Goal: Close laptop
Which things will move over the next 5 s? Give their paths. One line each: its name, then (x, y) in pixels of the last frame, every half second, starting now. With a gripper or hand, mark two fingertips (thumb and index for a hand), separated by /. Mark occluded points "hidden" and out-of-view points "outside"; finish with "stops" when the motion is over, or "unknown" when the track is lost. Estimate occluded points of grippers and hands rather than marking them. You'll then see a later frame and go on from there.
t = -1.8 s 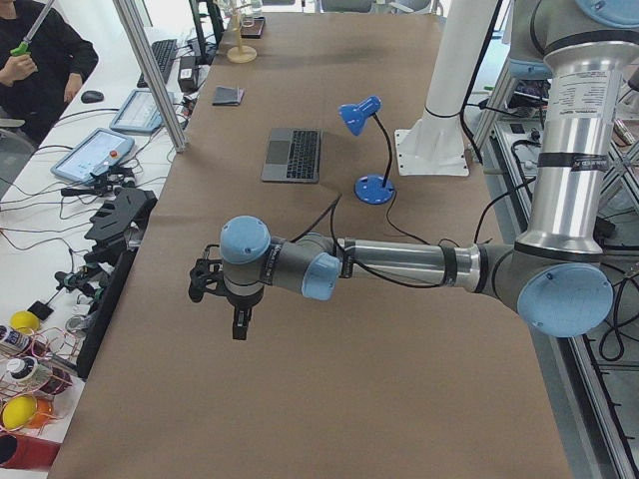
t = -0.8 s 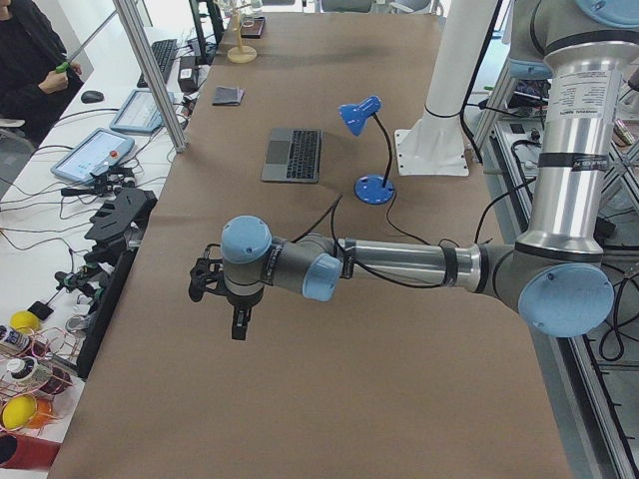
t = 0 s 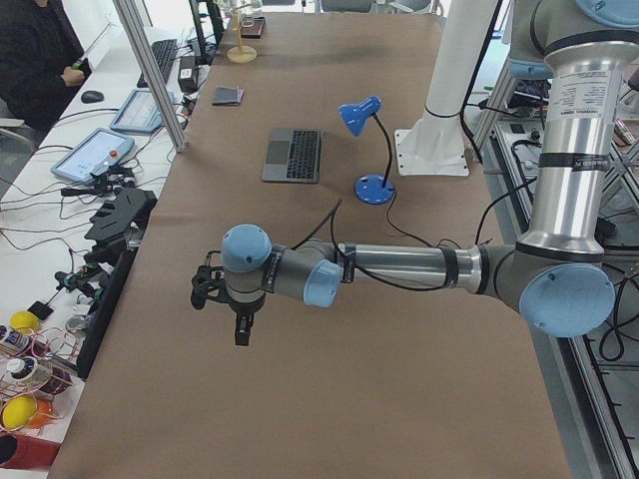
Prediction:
green-handled reacher stick: (98, 39) (81, 37) (73, 71) (70, 92) hidden hidden hidden hidden hidden hidden hidden
hand on the left: (79, 71)/(84, 76) (52, 77)/(57, 83) (56, 91)/(60, 98) (60, 100)/(64, 107) (61, 104)/(65, 109) stops
hand on the right: outside (72, 69)/(79, 73) (78, 74)/(86, 73) (81, 77)/(91, 74) stops
robot's left gripper: (244, 338)/(250, 302) (238, 327)/(244, 292) (241, 256)/(244, 228) (263, 212)/(263, 194) (280, 195)/(280, 195) (302, 184)/(302, 184) (320, 174)/(320, 174) (335, 164)/(335, 164) (338, 158)/(338, 158) (337, 154)/(337, 154) (335, 150)/(335, 150)
robot's right gripper: (307, 10)/(306, 3) (305, 10)/(305, 4) (295, 13)/(295, 8) (291, 31)/(293, 29) (303, 55)/(303, 54) (326, 71)/(326, 71) (338, 80)/(338, 80) (345, 91)/(345, 91) (347, 96)/(347, 96) (343, 97)/(343, 97) (334, 99)/(334, 99)

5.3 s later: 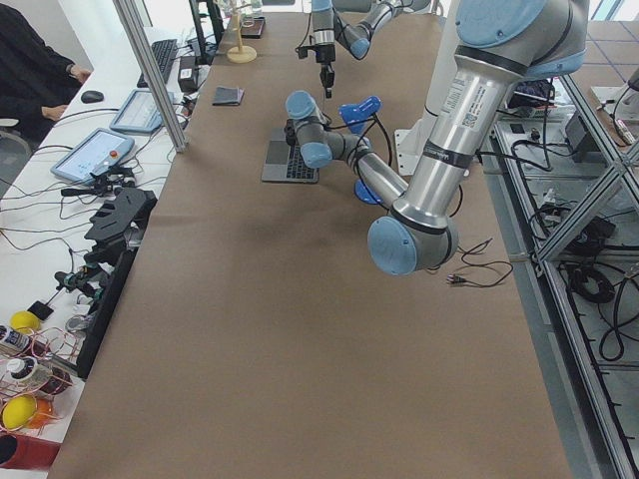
robot's left gripper: (330, 149)/(330, 149) (313, 147)/(313, 147) (299, 148)/(299, 148) (288, 157)/(288, 157) (281, 167)/(281, 167) (277, 168)/(277, 168) (274, 169)/(274, 169) (270, 173)/(270, 173) (269, 166)/(269, 166) (246, 179)/(247, 160) (219, 220)/(223, 192)
robot's right gripper: (329, 100)/(329, 100) (314, 103)/(314, 103) (296, 101)/(296, 101) (286, 111)/(286, 111) (282, 123)/(282, 123) (279, 126)/(279, 126) (276, 129)/(276, 129) (273, 130)/(273, 130) (264, 116)/(264, 116) (256, 90)/(257, 89) (252, 46)/(256, 43)

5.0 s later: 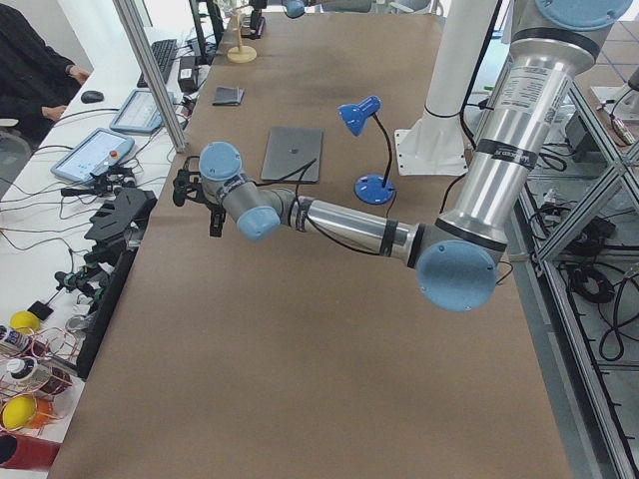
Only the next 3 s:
robot's left gripper: (218, 225)/(222, 196) (213, 297)/(224, 263) (225, 352)/(236, 314) (252, 375)/(260, 335) (255, 366)/(260, 326) (255, 352)/(260, 314) (255, 348)/(261, 311)
robot's right gripper: (253, 43)/(256, 41) (267, 25)/(266, 17) (291, 14)/(289, 5) (315, 6)/outside stops

